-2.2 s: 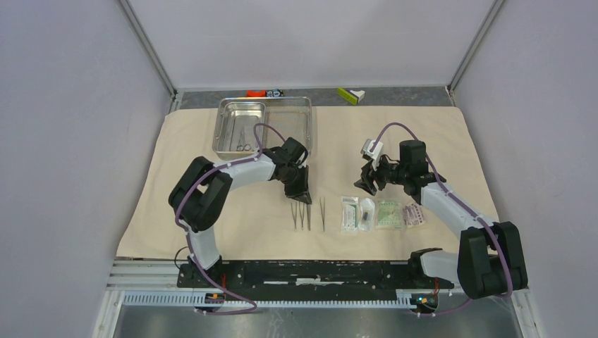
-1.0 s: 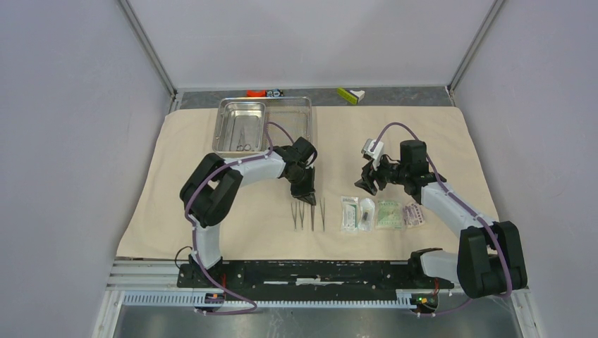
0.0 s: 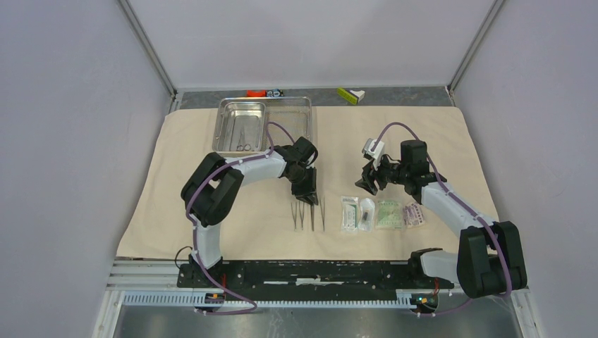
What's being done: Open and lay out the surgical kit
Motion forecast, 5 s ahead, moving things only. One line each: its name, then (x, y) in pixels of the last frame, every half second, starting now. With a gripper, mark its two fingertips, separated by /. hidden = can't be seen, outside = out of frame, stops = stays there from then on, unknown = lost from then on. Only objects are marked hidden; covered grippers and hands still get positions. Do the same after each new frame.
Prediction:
robot's left gripper: (314, 204)/(317, 203) (314, 203)/(318, 203) (315, 202)/(318, 202) (315, 197)/(319, 197) (294, 165)/(308, 168) (233, 133)/(256, 131) (232, 120)/(249, 120) (238, 123)/(250, 124) (241, 123)/(250, 124) (245, 121)/(245, 121) (247, 119)/(247, 119)
robot's right gripper: (355, 183)/(363, 169) (355, 183)/(363, 169) (355, 184)/(363, 169) (355, 185)/(362, 170) (358, 178)/(366, 163) (359, 160)/(373, 140) (361, 164)/(374, 144) stops

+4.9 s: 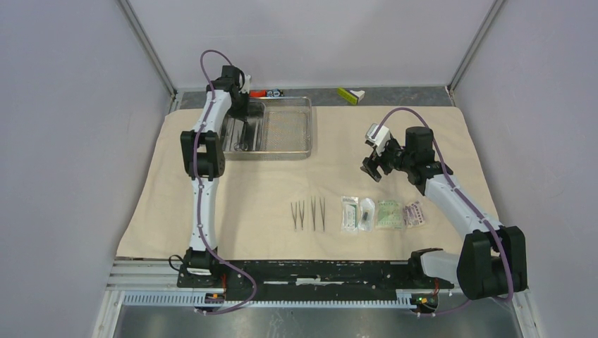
surgical scissors: (242, 136) (247, 117) (246, 116) (245, 115) (269, 134) (293, 154) (300, 159) stops
robot's left gripper: (247, 120)/(247, 120) (242, 100)/(242, 100) (245, 110)/(245, 110) (240, 99)/(240, 99) (257, 107)/(257, 107) (290, 136)/(290, 136) (295, 136)/(295, 136) (296, 136)/(296, 136) (285, 130)/(293, 138) (290, 138)/(296, 146) (299, 137)/(301, 141)
robot's right gripper: (361, 167)/(373, 148) (357, 167)/(369, 149) (340, 159)/(350, 141) (321, 147)/(330, 128) (303, 147)/(309, 127) (300, 155)/(303, 135) (298, 163)/(299, 148) (296, 162)/(296, 157) stops

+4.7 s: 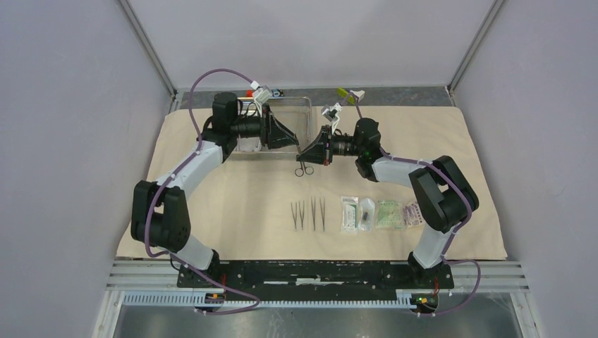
surgical scissors: (302, 161) (303, 160) (307, 159) (311, 159) (312, 159) (307, 168) (290, 187) (277, 203) (274, 210) (272, 215) (273, 215)
robot's left gripper: (294, 135)/(298, 142) (299, 136)/(302, 142) (296, 137)/(306, 138) (301, 144)/(310, 144) (307, 146)/(311, 145) (311, 147)/(312, 147) (296, 158)/(297, 158) (277, 198)/(278, 198) (277, 203)/(278, 204) stops
robot's right gripper: (296, 158)/(296, 158) (296, 157)/(296, 157) (303, 157)/(303, 157) (307, 156)/(307, 156) (308, 156)/(308, 156) (308, 157)/(308, 156) (319, 155)/(327, 146) (356, 159)/(366, 149) (364, 164)/(375, 153) (368, 161)/(379, 151) (369, 162)/(380, 152)

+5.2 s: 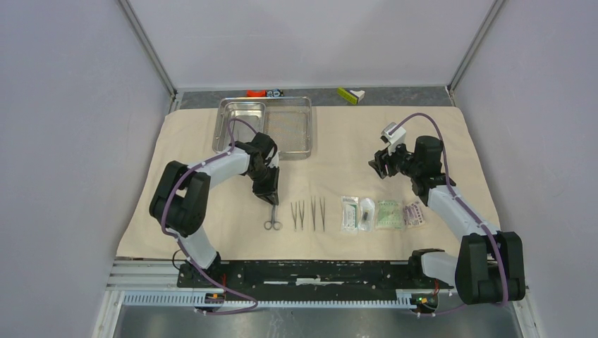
robot's left gripper: (276, 203)/(277, 203) (273, 203)/(275, 203) (273, 203)/(274, 203) (272, 204)/(275, 203) (271, 203)/(276, 203) (260, 177)/(278, 177) (241, 129)/(260, 128) (229, 131)/(247, 133) (229, 133)/(246, 135) (234, 136)/(241, 136) (235, 134)/(235, 134)

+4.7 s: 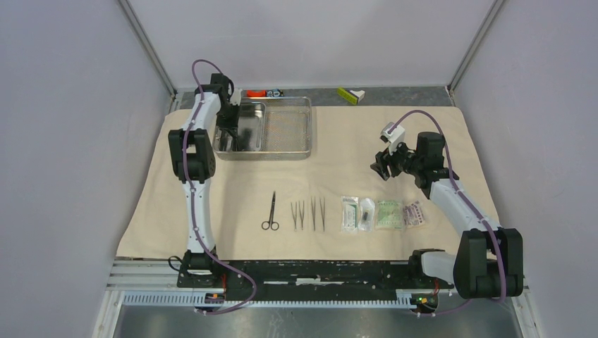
thin ring-handled forceps: (233, 135) (233, 135) (236, 133) (242, 131) (245, 131) (245, 131) (245, 131) (245, 131) (245, 131) stops
robot's left gripper: (235, 136)/(238, 136) (236, 132)/(236, 132) (238, 128)/(238, 128) (239, 123)/(239, 123) (234, 101)/(234, 101) (241, 108)/(252, 111) (250, 121)/(260, 125) (253, 123)/(256, 124) (253, 123)/(253, 123) (253, 115)/(253, 115) (253, 114)/(258, 116)

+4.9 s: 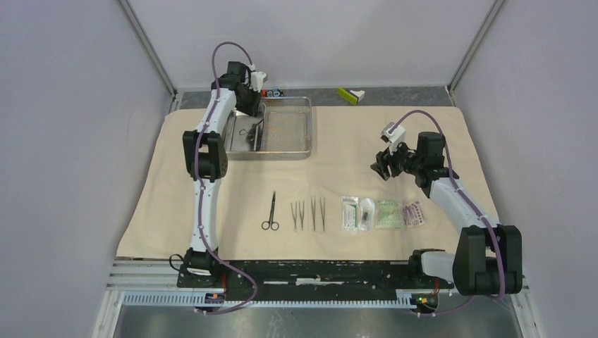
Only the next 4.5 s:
thin ring-handled forceps: (249, 129) (249, 129) (250, 129) (248, 127) (247, 126) (242, 125) (235, 122) (235, 125) (238, 154) (245, 194)
robot's left gripper: (253, 114)/(257, 116) (256, 116)/(261, 120) (259, 119)/(264, 123) (260, 121)/(260, 121) (258, 120)/(258, 120) (251, 118)/(251, 118) (249, 112)/(249, 112) (248, 110)/(248, 110) (242, 141)/(242, 141) (251, 185)/(251, 185)
robot's right gripper: (371, 166)/(381, 155) (371, 166)/(381, 155) (371, 166)/(382, 155) (371, 166)/(381, 155) (371, 166)/(382, 155) (371, 166)/(381, 155) (371, 166)/(382, 155) (367, 162)/(377, 152) (364, 154)/(374, 144) (368, 160)/(378, 148)

